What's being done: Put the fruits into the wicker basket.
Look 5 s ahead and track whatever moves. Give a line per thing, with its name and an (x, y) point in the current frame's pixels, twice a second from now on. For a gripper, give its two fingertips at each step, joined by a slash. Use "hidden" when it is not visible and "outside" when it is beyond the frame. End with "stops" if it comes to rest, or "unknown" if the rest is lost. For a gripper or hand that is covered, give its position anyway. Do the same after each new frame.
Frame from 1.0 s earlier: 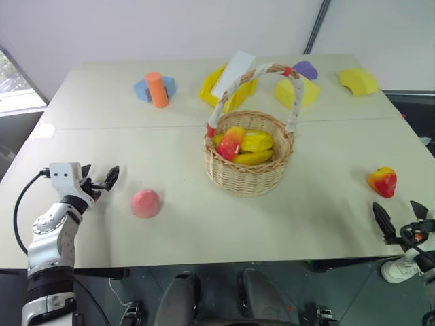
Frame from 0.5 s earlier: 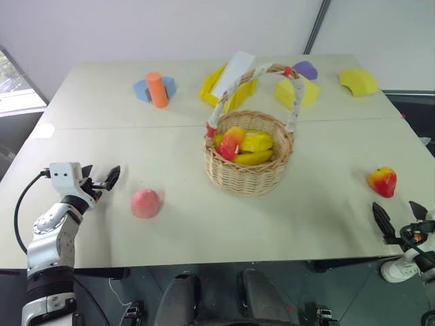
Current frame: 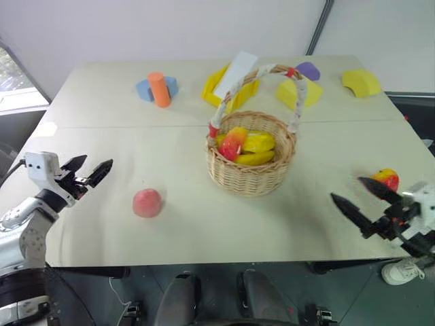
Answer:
pink peach: (146, 204) (146, 204) (146, 203) (204, 153) (267, 141) (265, 160) (263, 164) stops
red and yellow pear: (383, 182) (383, 182) (383, 182) (383, 182) (383, 182) (383, 182) (383, 182) (385, 181) (310, 135) (262, 145) (268, 147)
left gripper: (113, 159)/(87, 155) (139, 201)/(126, 179) (149, 209)/(139, 190) (209, 162)/(197, 144) (273, 150)/(259, 131) (261, 166)/(245, 136) (276, 203)/(264, 163) (271, 206)/(260, 168) (217, 178)/(203, 151) (209, 176)/(192, 150) (211, 176)/(195, 150)
right gripper: (330, 193)/(358, 177) (262, 219)/(275, 185) (244, 227)/(254, 188) (249, 211)/(262, 174) (255, 198)/(272, 165) (317, 175)/(345, 158) (359, 172)/(382, 170) (368, 175)/(388, 172) (291, 141)/(317, 122) (237, 139)/(264, 119) (277, 124)/(307, 110)

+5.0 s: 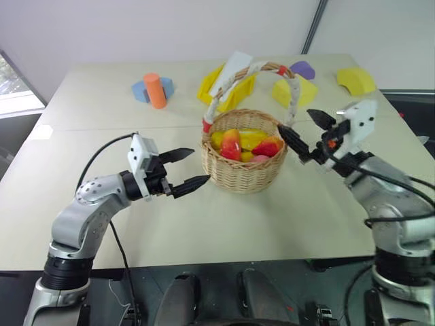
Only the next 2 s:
pink peach: (260, 164) (262, 164) (308, 159) (354, 153) (370, 149)
red and yellow pear: (268, 147) (271, 149) (318, 147) (366, 145) (383, 143)
wicker basket: (247, 142) (250, 142) (300, 137) (349, 131) (367, 128)
left gripper: (211, 176)/(195, 150) (214, 178)/(198, 153) (210, 175)/(194, 151) (206, 171)/(189, 149) (190, 168)/(171, 150)
right gripper: (277, 124)/(307, 110) (287, 115)/(301, 115) (343, 122)/(356, 121) (399, 128)/(412, 126) (403, 139)/(432, 130)

